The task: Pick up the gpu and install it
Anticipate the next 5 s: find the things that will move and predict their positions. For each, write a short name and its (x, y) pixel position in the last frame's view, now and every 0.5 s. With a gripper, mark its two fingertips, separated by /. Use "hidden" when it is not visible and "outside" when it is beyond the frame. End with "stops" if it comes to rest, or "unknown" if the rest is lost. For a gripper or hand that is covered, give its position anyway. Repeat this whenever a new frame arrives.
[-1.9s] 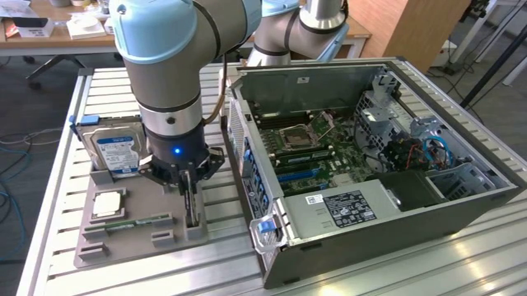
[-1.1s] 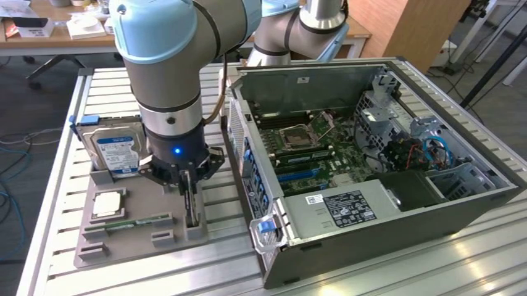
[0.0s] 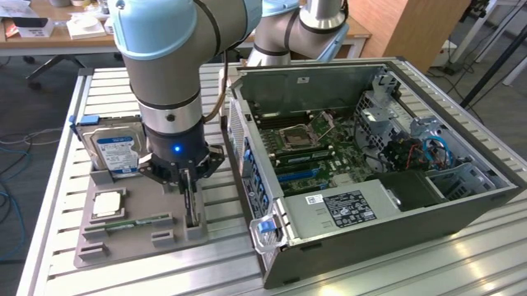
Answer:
graphics card with black fan: (189, 187) (188, 185) (188, 182) (187, 178) (186, 173) (185, 167) (184, 162) (183, 156) (182, 150) (181, 141) (180, 131)
gripper: (193, 190)/(184, 191) (193, 187)/(184, 188) (192, 184)/(183, 185) (192, 179)/(182, 181) (191, 175)/(181, 176) (191, 169)/(180, 171) (190, 164)/(179, 165) (189, 157)/(178, 158) (188, 151)/(177, 152) (187, 142)/(176, 144) (186, 134)/(174, 135)

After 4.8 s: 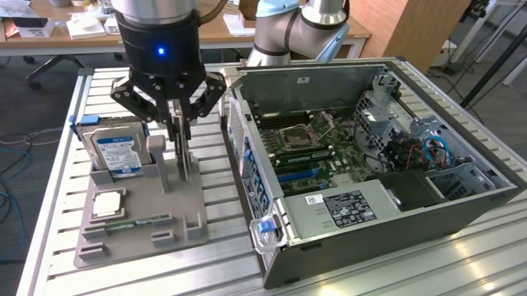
graphics card with black fan: (180, 136) (178, 124) (176, 113) (175, 102) (174, 93) (173, 87) (174, 84) (181, 83) (191, 83) (203, 82) (214, 82)
gripper: (186, 137)/(175, 138) (184, 121)/(172, 123) (183, 111)/(170, 112) (182, 101)/(168, 102) (180, 91)/(167, 92) (180, 85)/(166, 86) (180, 84)/(166, 85) (186, 84)/(173, 84) (197, 83)/(183, 84) (208, 82)/(194, 83) (219, 81)/(206, 82)

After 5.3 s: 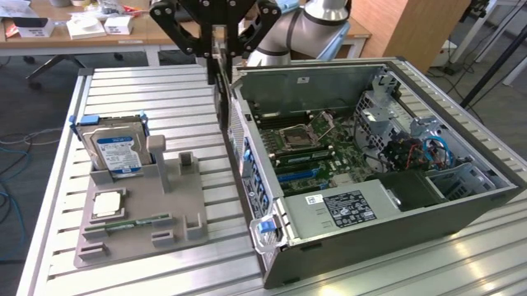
graphics card with black fan: (221, 81) (236, 80) (251, 79) (265, 79) (280, 78) (295, 77) (310, 76) (324, 75) (337, 75) (348, 74) (358, 73)
gripper: (227, 81)/(214, 82) (240, 80)/(228, 81) (255, 79)/(242, 79) (269, 78)/(257, 78) (284, 77)/(272, 77) (298, 76)/(287, 76) (313, 75)/(303, 75) (327, 74)/(317, 74) (341, 73)/(331, 73) (354, 72)/(345, 72) (365, 71)/(355, 71)

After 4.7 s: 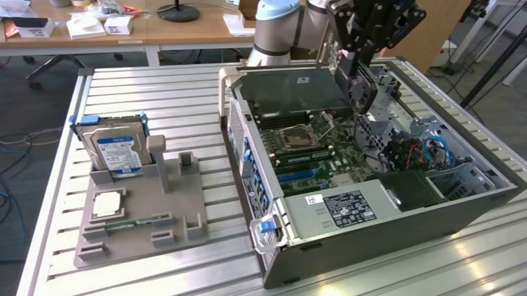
graphics card with black fan: (352, 73) (361, 73) (365, 73) (366, 73) (366, 73) (364, 70) (363, 69) (361, 73) (360, 77) stops
gripper: (359, 71)/(349, 72) (369, 71)/(359, 71) (372, 70)/(362, 71) (373, 70)/(363, 71) (372, 70)/(363, 71) (370, 68)/(361, 69) (368, 67)/(359, 68) (366, 72)/(357, 73) stops

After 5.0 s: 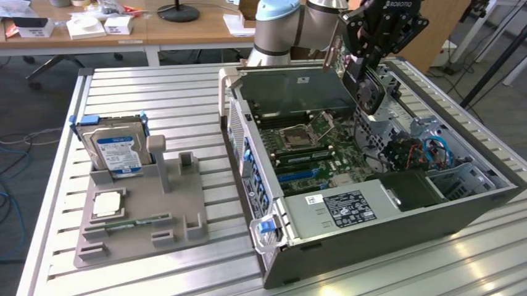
graphics card with black fan: (360, 77) (359, 77) (358, 78) (357, 78) (355, 78) (352, 79) (350, 79) (349, 80) stops

